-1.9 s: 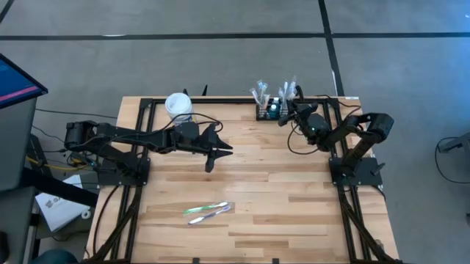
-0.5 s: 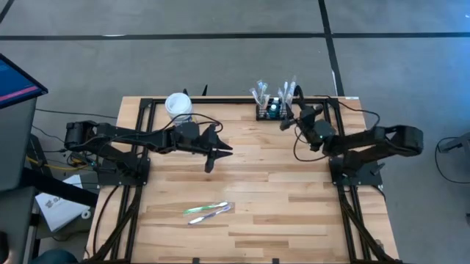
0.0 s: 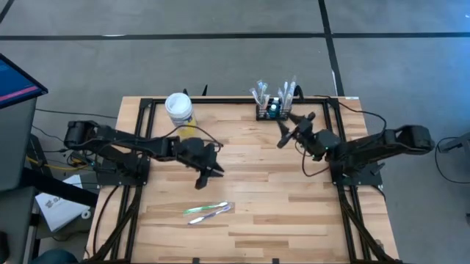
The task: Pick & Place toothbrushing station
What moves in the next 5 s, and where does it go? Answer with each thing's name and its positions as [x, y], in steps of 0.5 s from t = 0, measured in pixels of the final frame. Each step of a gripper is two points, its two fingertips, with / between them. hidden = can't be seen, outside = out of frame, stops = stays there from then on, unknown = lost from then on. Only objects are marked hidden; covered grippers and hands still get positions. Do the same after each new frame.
green wrapped toothbrush: [206, 208] [206, 208] [206, 208] [206, 208] [206, 208] [206, 208] [207, 206] [213, 197] [228, 162] [231, 141] [232, 133]
robot's left gripper: [224, 172]/[223, 175] [210, 191]/[209, 194] [202, 196]/[201, 199] [203, 199]/[203, 204] [205, 202]/[205, 208] [204, 205]/[203, 210] [205, 207]/[204, 210] [211, 198]/[211, 198] [227, 163]/[227, 163] [232, 142]/[232, 142] [233, 134]/[233, 134]
robot's right gripper: [277, 117]/[284, 111] [267, 131]/[272, 124] [267, 131]/[272, 124] [267, 131]/[272, 124] [267, 131]/[272, 125] [267, 131]/[271, 125] [267, 131]/[271, 126] [267, 131]/[271, 126] [267, 131]/[271, 126] [266, 132]/[270, 127] [261, 134]/[263, 128]

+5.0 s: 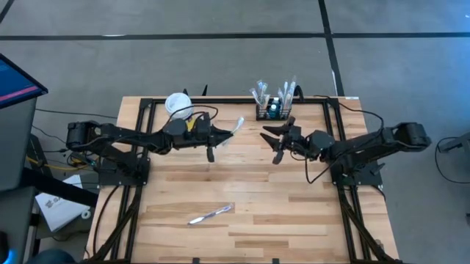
green wrapped toothbrush: [232, 133] [233, 132] [235, 132] [235, 132] [236, 132] [237, 132] [239, 128] [245, 114] [253, 104] [260, 98] [262, 98]
robot's right gripper: [261, 134]/[263, 128] [244, 133]/[246, 127] [239, 132]/[241, 126] [239, 130]/[240, 126] [239, 128]/[240, 125] [237, 128]/[237, 127] [238, 126]/[238, 125] [245, 109]/[245, 109] [253, 97]/[253, 96] [260, 90]/[260, 90] [262, 92]/[262, 91]

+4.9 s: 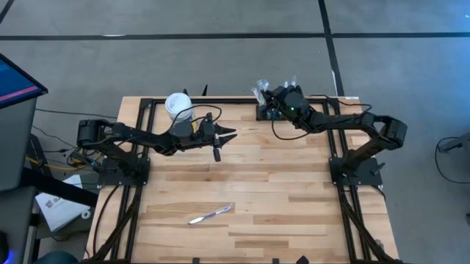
robot's left gripper: [236, 131]/[237, 134] [236, 131]/[237, 134] [236, 131]/[237, 134] [236, 130]/[237, 134] [236, 131]/[237, 134] [236, 132]/[237, 135] [237, 141]/[238, 145] [237, 141]/[238, 145] [238, 147]/[238, 151] [232, 174]/[232, 177] [219, 196]/[218, 199]
robot's right gripper: [262, 90]/[262, 90] [262, 92]/[262, 92] [262, 94]/[262, 93] [258, 98]/[258, 98] [257, 100]/[258, 99] [254, 103]/[259, 99] [257, 102]/[264, 97] [256, 99]/[262, 94] [254, 96]/[260, 91] [251, 114]/[256, 108] [249, 125]/[252, 118]

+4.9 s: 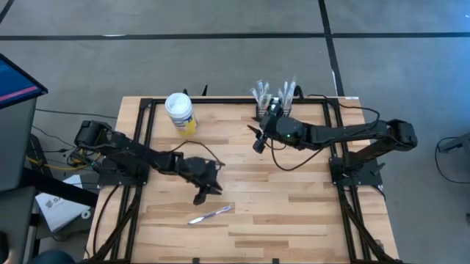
purple wrapped toothbrush: [211, 215] [211, 215] [211, 215] [211, 215] [211, 215] [213, 211] [217, 195] [222, 175] [225, 163] [228, 150] [230, 142]
robot's left gripper: [222, 190]/[221, 194] [219, 197]/[218, 203] [217, 203]/[216, 209] [220, 207]/[219, 212] [220, 211]/[220, 214] [220, 210]/[220, 210] [227, 194]/[227, 194] [229, 172]/[229, 172] [228, 148]/[228, 148] [228, 137]/[228, 137] [233, 138]/[233, 138]
robot's right gripper: [248, 125]/[252, 118] [250, 126]/[253, 120] [250, 125]/[254, 119] [251, 125]/[254, 119] [251, 125]/[254, 120] [251, 125]/[254, 120] [251, 125]/[254, 120] [251, 125]/[254, 120] [244, 134]/[246, 128] [240, 137]/[241, 131] [235, 138]/[236, 132]

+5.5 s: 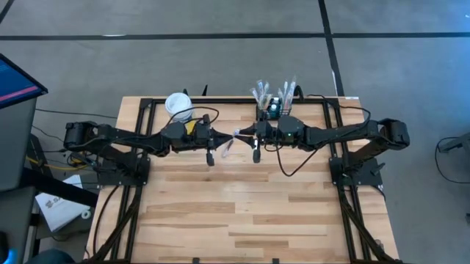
purple wrapped toothbrush: [231, 143] [232, 142] [233, 140] [240, 130] [256, 120] [273, 109] [284, 102] [294, 96] [301, 90] [296, 88] [293, 88]
robot's right gripper: [235, 136]/[235, 132] [235, 134]/[235, 134] [235, 133]/[235, 133] [240, 122]/[240, 122] [256, 109]/[256, 109] [277, 99]/[277, 99] [286, 95]/[286, 95] [299, 91]/[299, 91] [306, 84]/[306, 84] [301, 79]/[301, 79] [296, 82]/[296, 82]

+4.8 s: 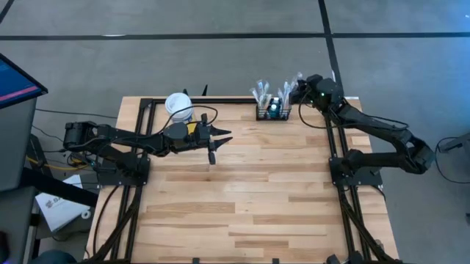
purple wrapped toothbrush: [294, 87] [291, 91] [288, 95] [286, 98] stops
robot's right gripper: [299, 80]/[299, 80] [293, 85]/[293, 85] [291, 87]/[291, 87] [292, 90]/[292, 90] [291, 92]/[292, 91] [290, 91]/[292, 90] [288, 91]/[294, 89] [289, 89]/[295, 87] [292, 87]/[297, 85] [287, 87]/[292, 85] [274, 115]/[276, 110]

